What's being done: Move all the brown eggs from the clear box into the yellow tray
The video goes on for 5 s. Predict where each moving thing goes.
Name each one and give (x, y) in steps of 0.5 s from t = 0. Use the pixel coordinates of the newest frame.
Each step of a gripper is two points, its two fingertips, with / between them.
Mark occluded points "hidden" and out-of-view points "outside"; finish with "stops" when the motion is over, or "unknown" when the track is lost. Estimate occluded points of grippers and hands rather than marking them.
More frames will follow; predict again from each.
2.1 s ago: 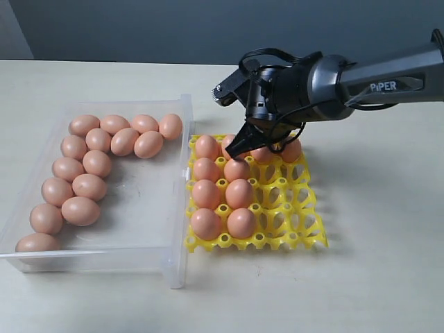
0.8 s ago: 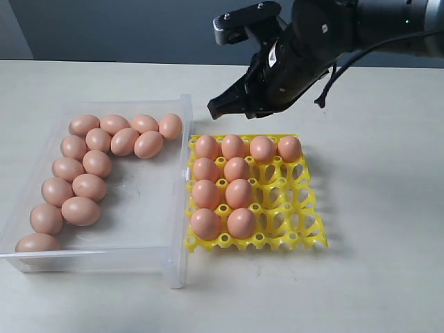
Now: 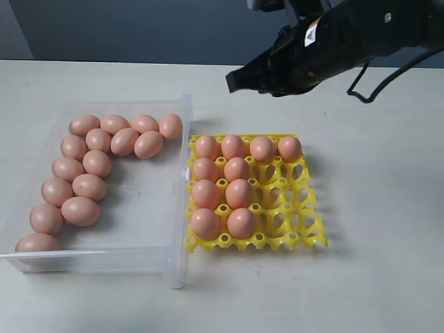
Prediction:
brown egg: (262, 149) (262, 149) (262, 149) (263, 150) hidden hidden hidden (242, 121) (269, 119) (260, 132) (259, 141)
robot's right gripper: (262, 85)/(262, 85) (243, 145)/(271, 135) (241, 132)/(265, 123) (243, 147)/(268, 135) (245, 155)/(270, 143) (246, 155)/(269, 143) (244, 136)/(268, 125) (235, 126)/(260, 115) (258, 131)/(284, 119) (251, 146)/(275, 133) (247, 145)/(277, 128)

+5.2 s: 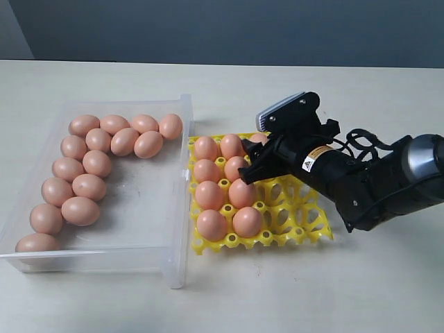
brown egg: (259, 144) (262, 148) (262, 148) (262, 148) (262, 148) (262, 148) (262, 148) (267, 131) (273, 110) hidden (288, 142)
robot's right gripper: (246, 145)/(279, 126) (251, 109)/(289, 92) (255, 108)/(286, 96) (219, 124)/(248, 115) (242, 135)/(271, 127) (245, 147)/(272, 140) (247, 148)/(271, 140) (248, 134)/(273, 126) (259, 106)/(286, 97) (296, 150)/(326, 141) (278, 147)/(305, 139)

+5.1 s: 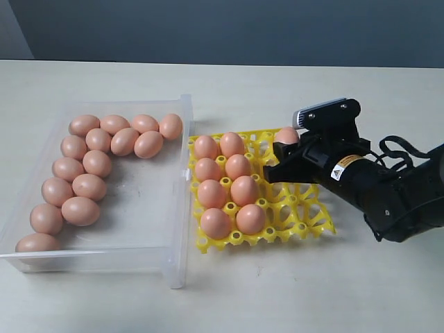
brown egg: (288, 142) (290, 149) (292, 154) (291, 155) (293, 159) (293, 159) (293, 159) (293, 159) hidden hidden (293, 159)
robot's right gripper: (277, 147)/(304, 140) (281, 158)/(308, 151) (280, 162)/(306, 154) (277, 159)/(310, 150) (289, 108)/(328, 99) (260, 91)/(299, 77) (168, 116)/(203, 99) (110, 142)/(143, 129) (106, 155)/(139, 144) (109, 164)/(137, 148) (127, 155)/(128, 155)

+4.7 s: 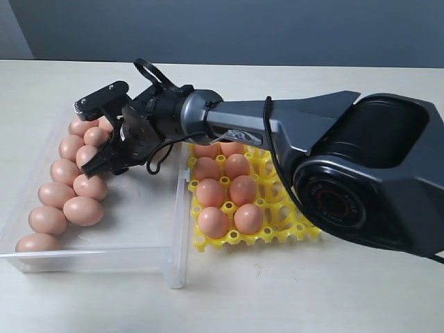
brown egg: hidden (152, 142) (152, 142) (155, 153) (162, 160) (162, 169) (159, 180) (151, 204) (117, 207) (107, 208) (106, 210)
robot's right gripper: (113, 163)/(135, 149) (131, 147)/(131, 147) (126, 122)/(149, 112) (134, 145)/(159, 137) (142, 157)/(166, 148) (146, 164)/(171, 154) (146, 175)/(171, 166) (164, 184)/(165, 184) (169, 182)/(169, 182) (118, 191)/(119, 191) (87, 202)/(120, 185)

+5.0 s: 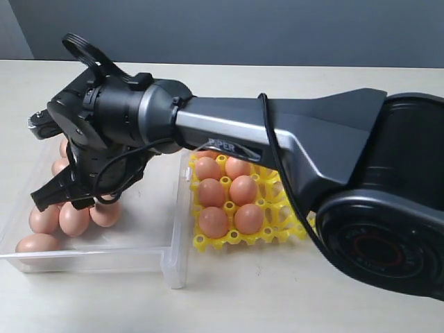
brown egg: (105, 210) (108, 206) hidden hidden (324, 159) (292, 134) (260, 113) (257, 117) (259, 120) stops
robot's right gripper: (87, 202)/(120, 184) (90, 217)/(121, 200) (100, 176)/(130, 158) (163, 101)/(196, 79) (310, 168)/(343, 162) (291, 151)/(323, 145) (234, 124)/(261, 114) (244, 132)/(269, 123) stops

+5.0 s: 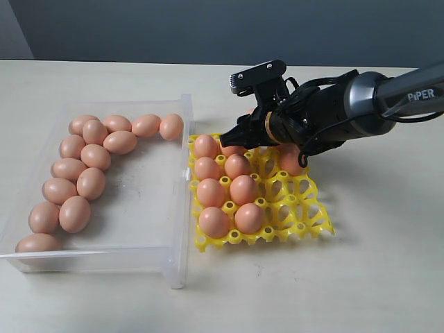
brown egg: (259, 120) (258, 120) (259, 120) hidden hidden (258, 124) (259, 134) (259, 143) stops
robot's right gripper: (242, 132)/(267, 123) (244, 131)/(269, 122) (245, 132)/(270, 123) (244, 116)/(271, 109) (248, 128)/(274, 121) (243, 137)/(268, 127) (241, 137)/(271, 124) (240, 129)/(272, 116) (246, 100)/(275, 89) (163, 112)/(168, 110) (89, 139)/(116, 127)

